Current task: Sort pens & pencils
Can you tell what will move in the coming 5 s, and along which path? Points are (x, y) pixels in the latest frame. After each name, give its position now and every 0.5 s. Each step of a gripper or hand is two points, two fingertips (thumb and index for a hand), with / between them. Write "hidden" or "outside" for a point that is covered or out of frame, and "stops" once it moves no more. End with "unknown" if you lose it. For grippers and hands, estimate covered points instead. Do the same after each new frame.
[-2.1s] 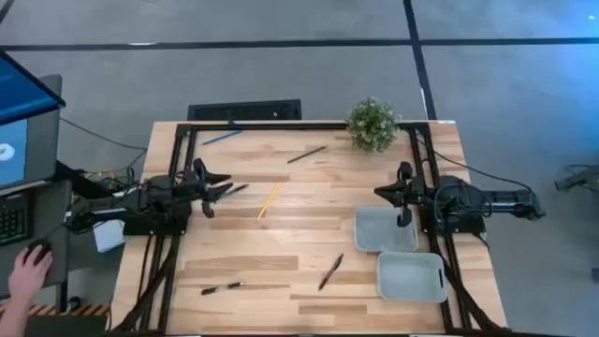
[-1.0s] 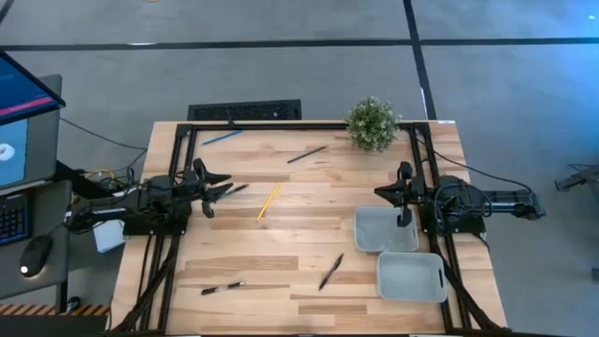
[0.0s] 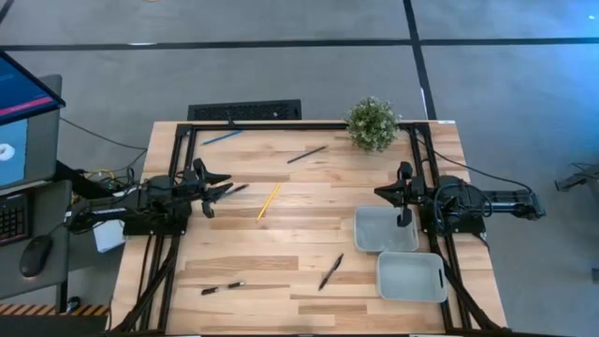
robot's right gripper: (374, 192)/(374, 189) (374, 192)/(374, 189) (374, 192)/(374, 189) (374, 192)/(374, 189) (374, 189)/(374, 186) (374, 187)/(374, 184) (377, 190)/(377, 177) (374, 178)/(375, 161) (341, 190)/(339, 172) (319, 221)/(312, 204) (326, 238)/(318, 224)

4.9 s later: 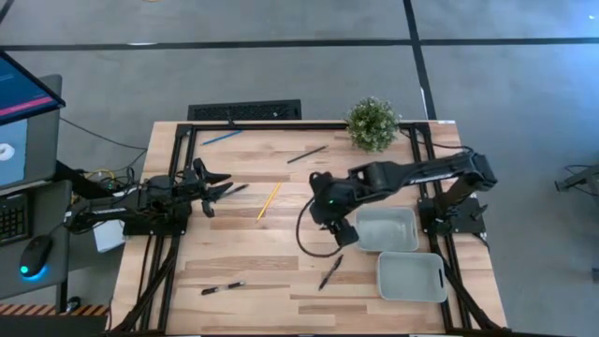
robot's right gripper: (323, 231)/(316, 216) (332, 253)/(323, 240) (339, 269)/(330, 257) (337, 271)/(328, 259) (337, 274)/(327, 265) (336, 276)/(328, 268) (336, 279)/(328, 270) (327, 282)/(319, 273) (326, 284)/(319, 275) (324, 283)/(318, 276) (321, 278)/(318, 275)

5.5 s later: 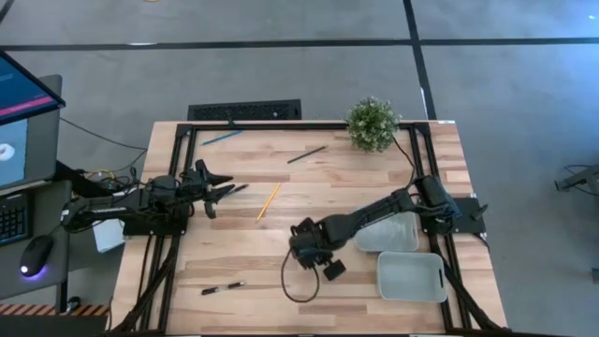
black pen: hidden hidden hidden (365, 192) (372, 206) (378, 219) (381, 228) stops
robot's right gripper: (316, 257)/(314, 253) (301, 220)/(300, 216) (321, 196)/(321, 191) (357, 191)/(357, 186) (367, 211)/(367, 208) (371, 229)/(371, 225) (369, 227)/(370, 224) (368, 230)/(370, 223) (370, 237)/(372, 227) (373, 229)/(374, 218) (333, 171)/(335, 157)

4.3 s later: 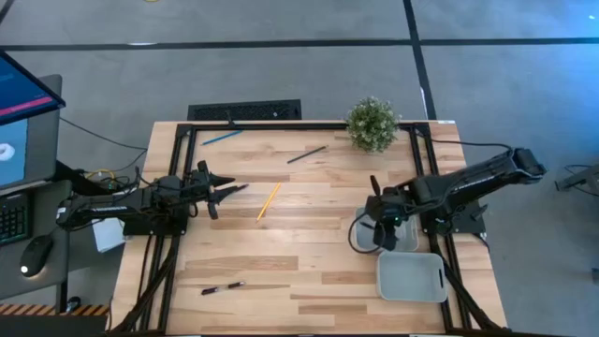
robot's right gripper: (376, 233)/(378, 222) (351, 202)/(352, 189) (325, 125)/(330, 110) (316, 84)/(323, 69) (287, 74)/(292, 61) (286, 92)/(290, 80) (294, 128)/(297, 118) (298, 135)/(299, 124) (300, 138)/(297, 127) (295, 143)/(292, 133) (302, 151)/(299, 141)

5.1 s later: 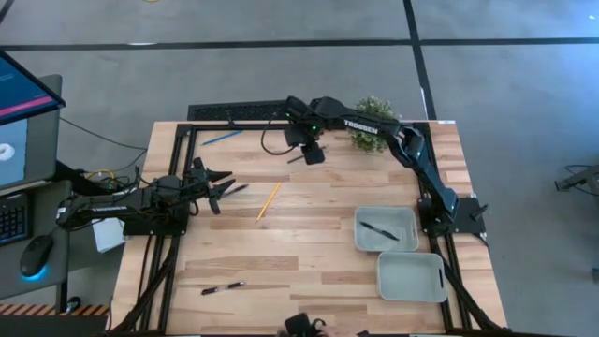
hand on the right: (315, 334)/(319, 324) (317, 331)/(323, 319) (322, 328)/(328, 315) (328, 324)/(332, 312) (329, 324)/(333, 312) (332, 323)/(335, 311) (336, 324)/(339, 312) (340, 326)/(343, 313) stops
robot's right gripper: (304, 151)/(301, 142) (307, 148)/(305, 139) (312, 151)/(310, 142) (317, 149)/(314, 141) (317, 149)/(314, 141) (319, 150)/(317, 142) (318, 152)/(317, 145) (324, 157)/(323, 150) (324, 155)/(322, 149) stops

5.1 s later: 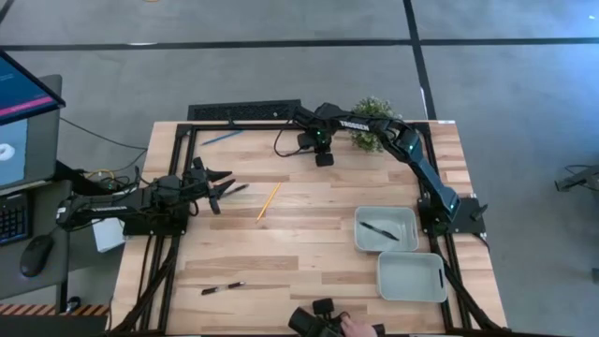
dark gray pencil: (307, 153) (305, 152) (302, 152) (300, 151) (312, 161) (344, 188) (377, 215) (395, 236) (403, 253) (408, 267) (404, 271)
robot's right gripper: (322, 152)/(322, 150) (321, 151)/(321, 149) (322, 151)/(322, 148) (313, 156)/(313, 153) (327, 158)/(327, 155) (361, 174)/(362, 170) (404, 216)/(404, 213) (426, 257)/(427, 254) (432, 274)/(432, 270) (427, 279)/(428, 276) (424, 286)/(426, 283)

